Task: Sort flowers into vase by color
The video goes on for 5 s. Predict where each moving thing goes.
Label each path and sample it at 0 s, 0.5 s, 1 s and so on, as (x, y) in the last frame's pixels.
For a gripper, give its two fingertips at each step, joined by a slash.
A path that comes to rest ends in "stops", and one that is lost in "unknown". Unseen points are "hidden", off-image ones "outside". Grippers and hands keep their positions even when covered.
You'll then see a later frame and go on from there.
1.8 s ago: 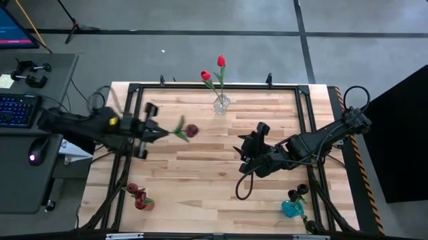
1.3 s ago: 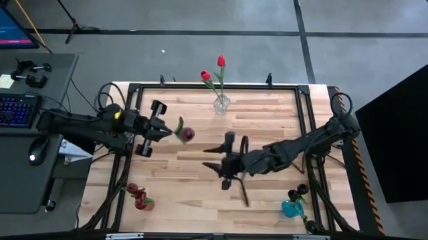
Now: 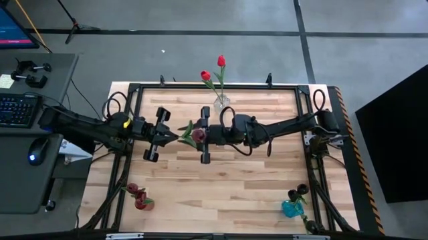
dark red tulip with long stem: (189, 137) (191, 132) (193, 155) (188, 174) (181, 182) (174, 187) (167, 191) (160, 189) (158, 189) stops
pink vase with dark red tulips: (142, 199) (142, 199) (142, 199) (142, 199) (142, 200) (142, 200) (142, 201) (136, 199) (141, 197) (147, 196) (152, 196)
robot's left gripper: (178, 137)/(178, 137) (177, 130)/(177, 133) (163, 142)/(156, 154) (145, 133)/(139, 146) stops
robot's right gripper: (179, 140)/(179, 129) (179, 134)/(179, 133) (189, 155)/(189, 155) (181, 178)/(181, 178) (168, 188)/(168, 188) (163, 192)/(163, 192) (155, 197)/(155, 197) (151, 192)/(151, 192) stops

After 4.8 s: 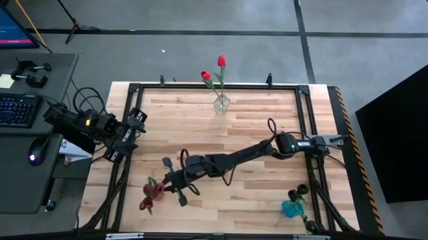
dark red tulip with long stem: (156, 188) (156, 187) (158, 181) stops
robot's left gripper: (146, 133)/(139, 146) (146, 133)/(139, 146) (146, 133)/(139, 145) (143, 132)/(136, 144) (150, 134)/(145, 146) (173, 125)/(171, 134) (172, 135)/(172, 136) (175, 136)/(175, 136) (174, 134)/(174, 134) (174, 134)/(174, 134) (168, 133)/(168, 133)
robot's right gripper: (153, 192)/(153, 192) (154, 191)/(154, 191) (155, 193)/(152, 182) (161, 189)/(157, 175) (186, 179)/(181, 166) (223, 159)/(221, 148) (246, 143)/(246, 142) (261, 155)/(261, 155) (249, 151)/(249, 151) (254, 152)/(254, 152) (260, 153)/(260, 153)

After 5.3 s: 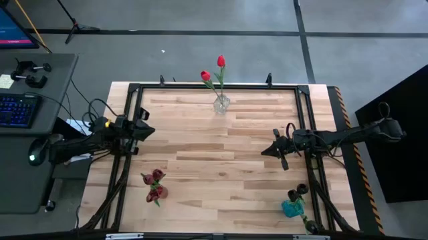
robot's left gripper: (155, 130)/(155, 130) (154, 130)/(154, 130) (154, 140)/(154, 140) (154, 141)/(154, 141) (168, 139)/(168, 139) stops
robot's right gripper: (261, 154)/(261, 154) (268, 149)/(268, 149) stops

